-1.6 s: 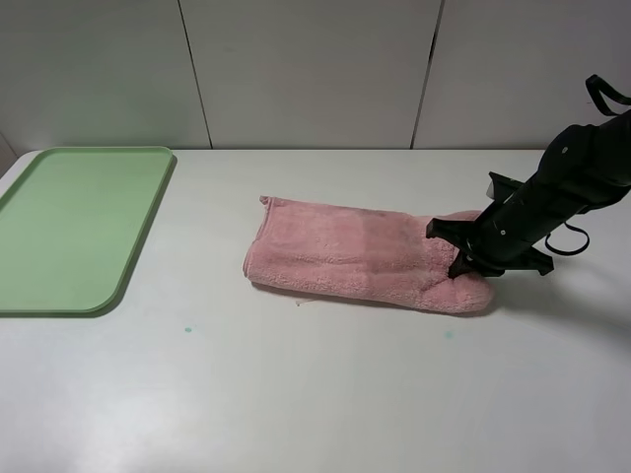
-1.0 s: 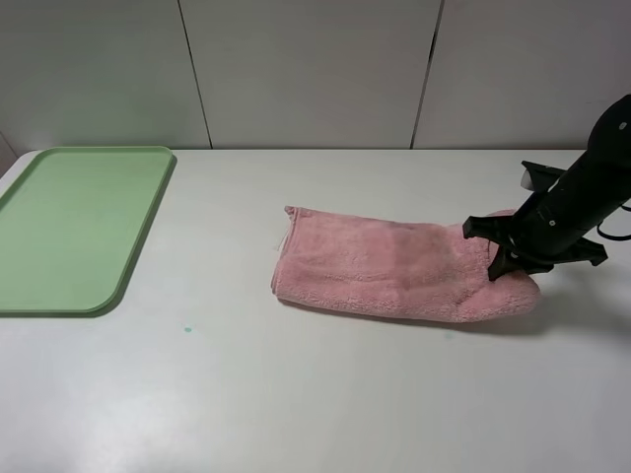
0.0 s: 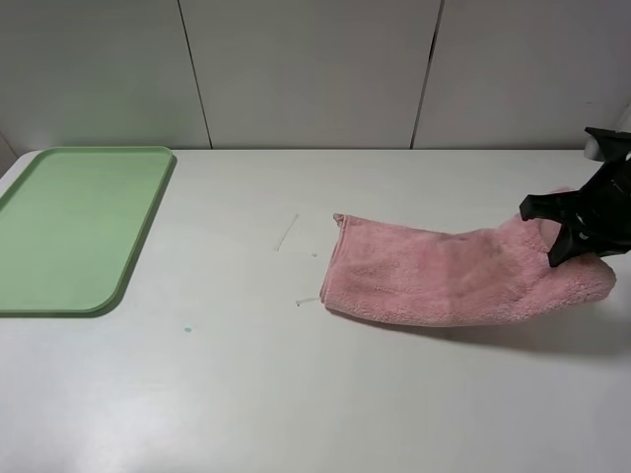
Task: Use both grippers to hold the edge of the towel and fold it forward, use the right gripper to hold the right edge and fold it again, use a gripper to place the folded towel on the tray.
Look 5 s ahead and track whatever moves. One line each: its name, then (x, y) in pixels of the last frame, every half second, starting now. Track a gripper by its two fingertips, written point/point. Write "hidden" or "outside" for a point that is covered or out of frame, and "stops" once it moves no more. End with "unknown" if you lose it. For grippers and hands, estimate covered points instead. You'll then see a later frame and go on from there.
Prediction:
pink towel: (465, 270) (443, 268) (423, 267) (406, 269) (388, 271) stops
right gripper: (551, 266)/(561, 261) (506, 243)/(517, 238) (462, 232)/(473, 229) (419, 242)/(430, 238) (376, 251)/(386, 248) (372, 272)/(383, 268) (370, 270)/(382, 267) (352, 266)/(409, 263) (294, 258)/(371, 257) (303, 231)/(383, 224) (364, 212)/(448, 200)

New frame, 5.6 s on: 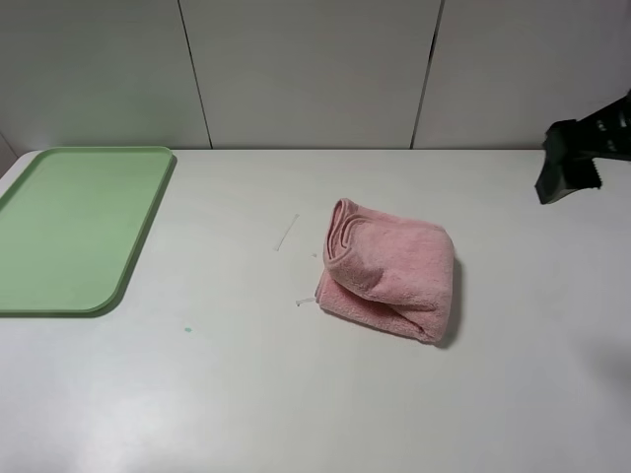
left gripper: outside outside outside outside outside outside outside outside outside (159, 164)/(145, 177) (262, 172)/(244, 188)

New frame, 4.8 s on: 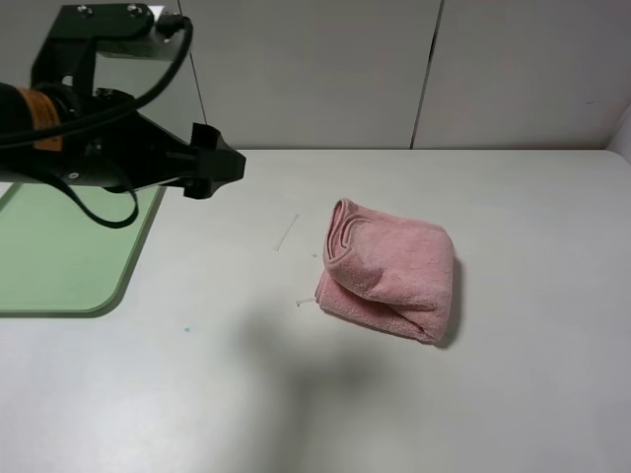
pink towel: (388, 273) (388, 273) (388, 273) (388, 273) (388, 273) (390, 273) (398, 272) (395, 270) (392, 269) (378, 269) (327, 258)
left gripper: (245, 166)/(227, 180) (288, 183)/(269, 200) (332, 200)/(311, 219) (371, 220)/(348, 240) (378, 243)/(354, 261) (385, 261)/(360, 278) (399, 268)/(377, 280) (400, 270)/(388, 277) (400, 270)/(389, 276) (385, 267)/(375, 273) (335, 248)/(324, 255)

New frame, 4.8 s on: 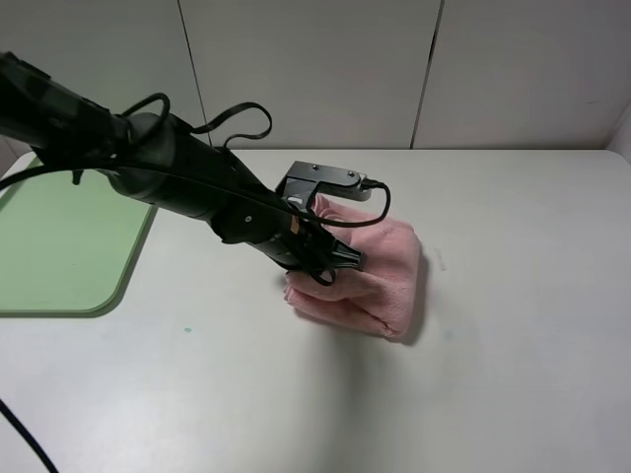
pink towel: (356, 269) (284, 241) (224, 224) (167, 211) (118, 205) (73, 207) (59, 208) (57, 219) (57, 225) stops
left gripper: (364, 262)/(353, 268) (291, 228)/(281, 234) (230, 209)/(220, 217) (172, 195)/(163, 203) (123, 189)/(115, 197) (79, 191)/(72, 198) (64, 193)/(57, 201) (60, 197)/(54, 205) (59, 197)/(53, 201) (52, 185)/(42, 189) outside

